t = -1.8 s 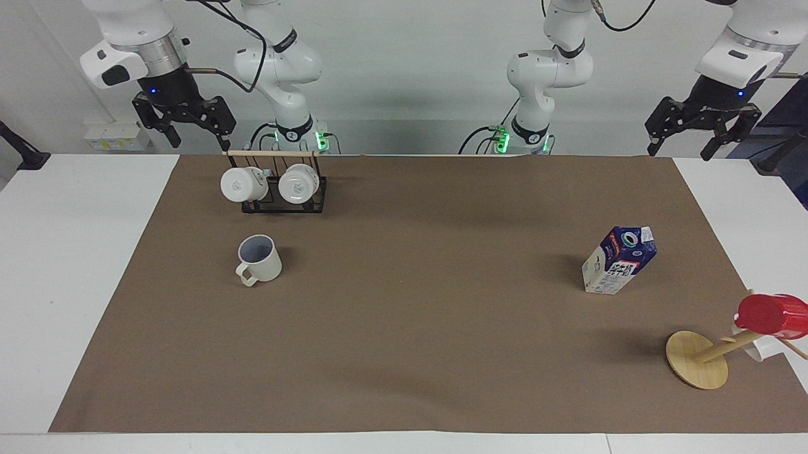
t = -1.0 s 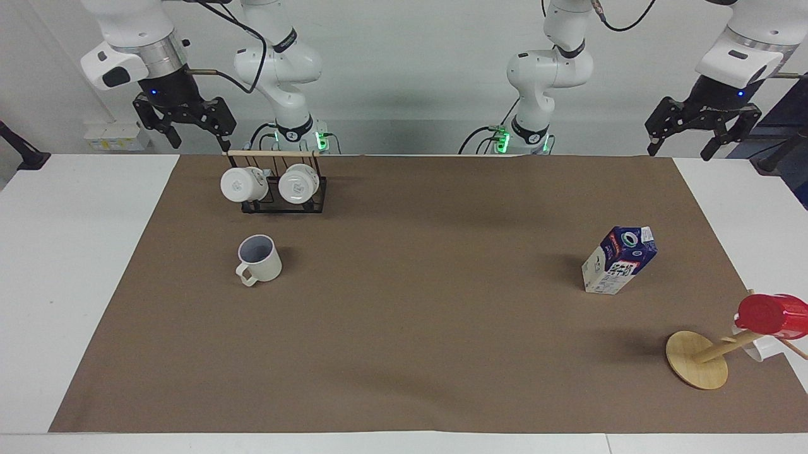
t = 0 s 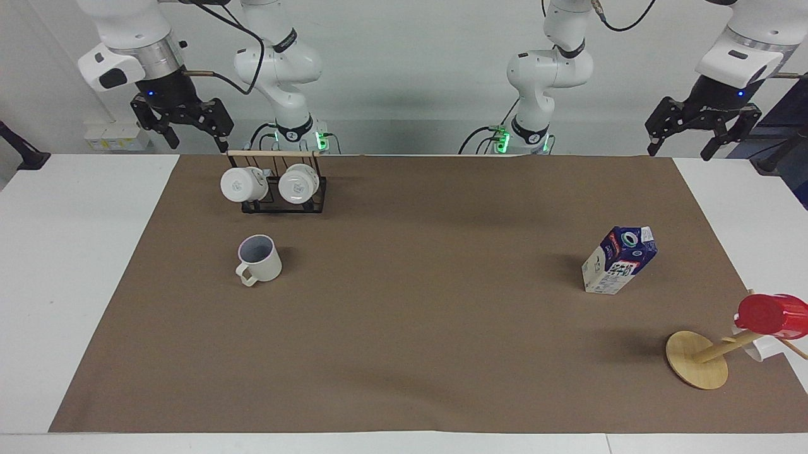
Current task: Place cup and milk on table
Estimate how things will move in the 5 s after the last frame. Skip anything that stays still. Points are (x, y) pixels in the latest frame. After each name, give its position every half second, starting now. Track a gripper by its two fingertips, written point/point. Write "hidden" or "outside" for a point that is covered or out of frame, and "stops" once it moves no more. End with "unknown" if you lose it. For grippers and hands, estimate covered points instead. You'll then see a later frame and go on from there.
left gripper: (174, 148)/(225, 151) (174, 148)/(225, 151) (174, 148)/(225, 151) (177, 149)/(226, 153) (177, 159)/(227, 163) (201, 187)/(250, 188) (218, 208)/(266, 207) (249, 244)/(295, 242) (252, 250)/(292, 248) (256, 254)/(291, 252) (264, 256)/(285, 255)

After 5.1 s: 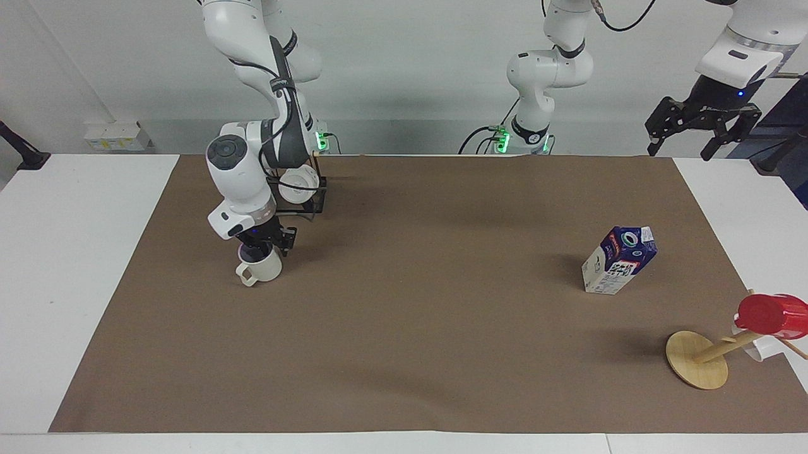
white mug with dark interior: (259, 260) (270, 256) (305, 248) (357, 238) (393, 234) (403, 236) (400, 241) stops
left gripper: (266, 256)/(283, 256) (278, 249)/(293, 249) (314, 238)/(327, 239) (365, 227)/(378, 229) (400, 222)/(412, 226) (409, 224)/(420, 228) (406, 229)/(418, 233) (405, 231)/(418, 235) (398, 236)/(430, 230) (371, 217)/(412, 209) (305, 195)/(353, 193)
right gripper: (651, 155)/(704, 160) (646, 151)/(698, 157) (644, 148)/(695, 154) (642, 148)/(694, 153) (641, 148)/(693, 153) (641, 148)/(693, 153) (641, 148)/(693, 153) (641, 148)/(693, 153) (641, 148)/(693, 153) (644, 153)/(696, 158) (636, 192)/(686, 197)

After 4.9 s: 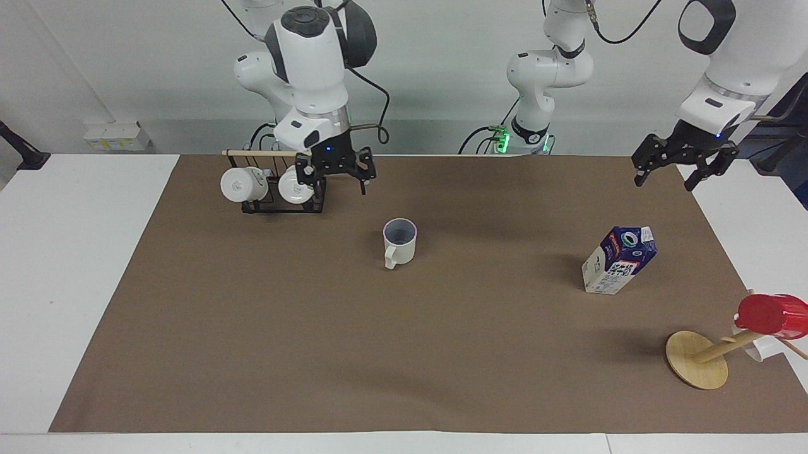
blue and white milk carton: (619, 260) (619, 260) (619, 260) (619, 261) (609, 262) (549, 257) (478, 248) (448, 241) stops
left gripper: (316, 197)/(364, 194) (250, 185)/(298, 187) (199, 181)/(244, 183) (177, 161)/(226, 163) (162, 147)/(213, 150) (163, 140)/(213, 144) (165, 136)/(216, 140) (168, 137)/(217, 140) (168, 137)/(218, 140) stops
right gripper: (638, 185)/(688, 190) (627, 224)/(674, 227) (616, 243)/(660, 247) (619, 244)/(656, 248) (611, 243)/(643, 246) (547, 233)/(580, 235) (472, 224)/(503, 226) (441, 218)/(472, 220) (433, 223)/(478, 226) (516, 199)/(561, 203) (612, 172)/(663, 176)

